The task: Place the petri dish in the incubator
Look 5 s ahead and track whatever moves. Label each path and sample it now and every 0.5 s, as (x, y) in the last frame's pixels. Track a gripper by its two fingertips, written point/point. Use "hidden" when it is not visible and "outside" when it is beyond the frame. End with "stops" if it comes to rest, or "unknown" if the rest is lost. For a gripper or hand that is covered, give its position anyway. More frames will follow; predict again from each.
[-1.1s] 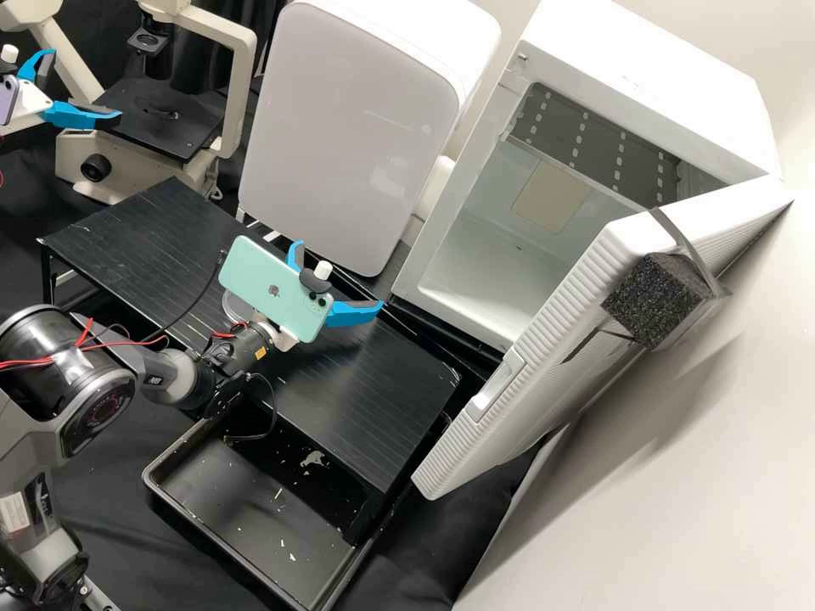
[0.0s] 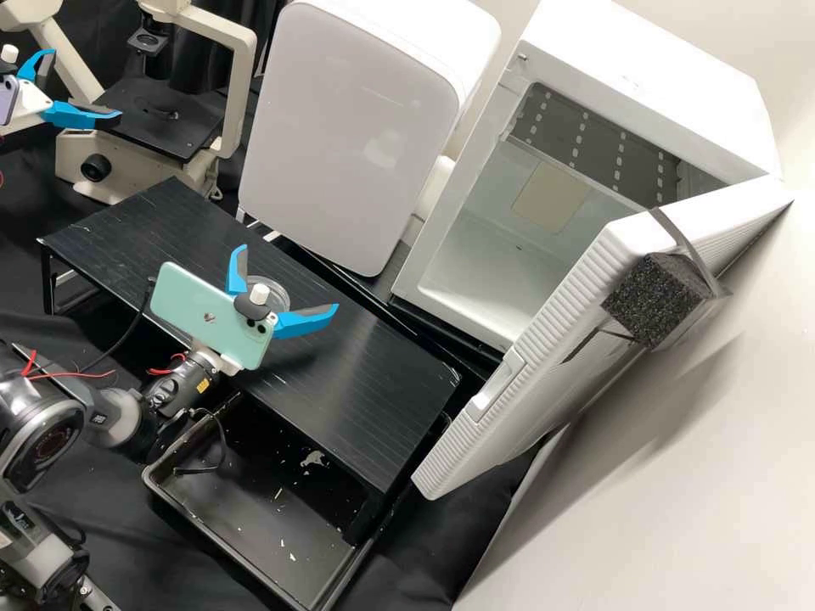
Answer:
clear petri dish: (257, 302) (257, 302) (257, 302) (257, 302) (258, 302) (259, 302) (319, 309) (379, 317) (457, 307) (490, 301) (497, 304)
right gripper: (246, 244)/(337, 304) (238, 251)/(329, 308) (230, 258)/(320, 311) (222, 265)/(311, 314) (226, 265)/(309, 311) (230, 266)/(307, 307) (296, 270)/(366, 321) (362, 275)/(425, 335) (438, 266)/(498, 328) (476, 261)/(530, 323) (485, 264)/(540, 325)

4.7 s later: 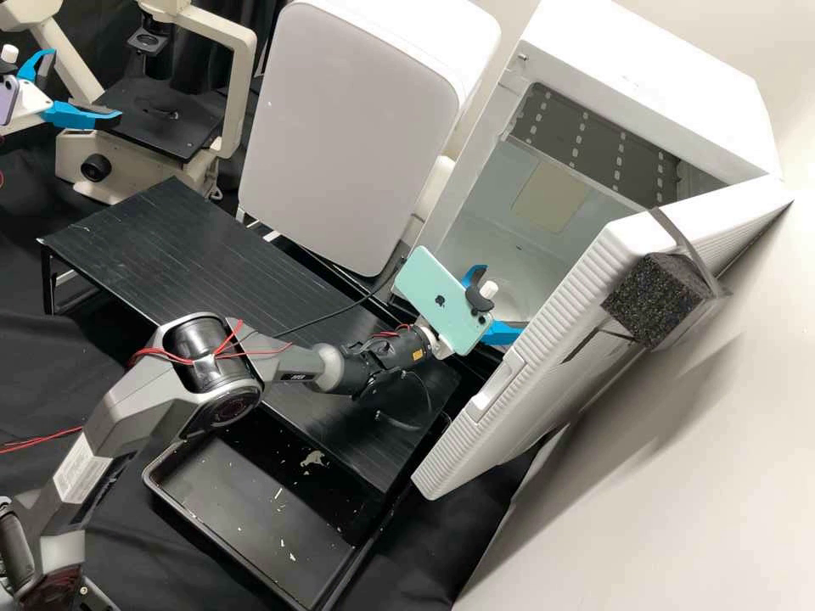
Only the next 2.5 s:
right gripper: (486, 265)/(539, 326) (485, 264)/(541, 324) (483, 263)/(543, 322) (478, 265)/(540, 326) (471, 273)/(530, 339) (466, 278)/(525, 347)

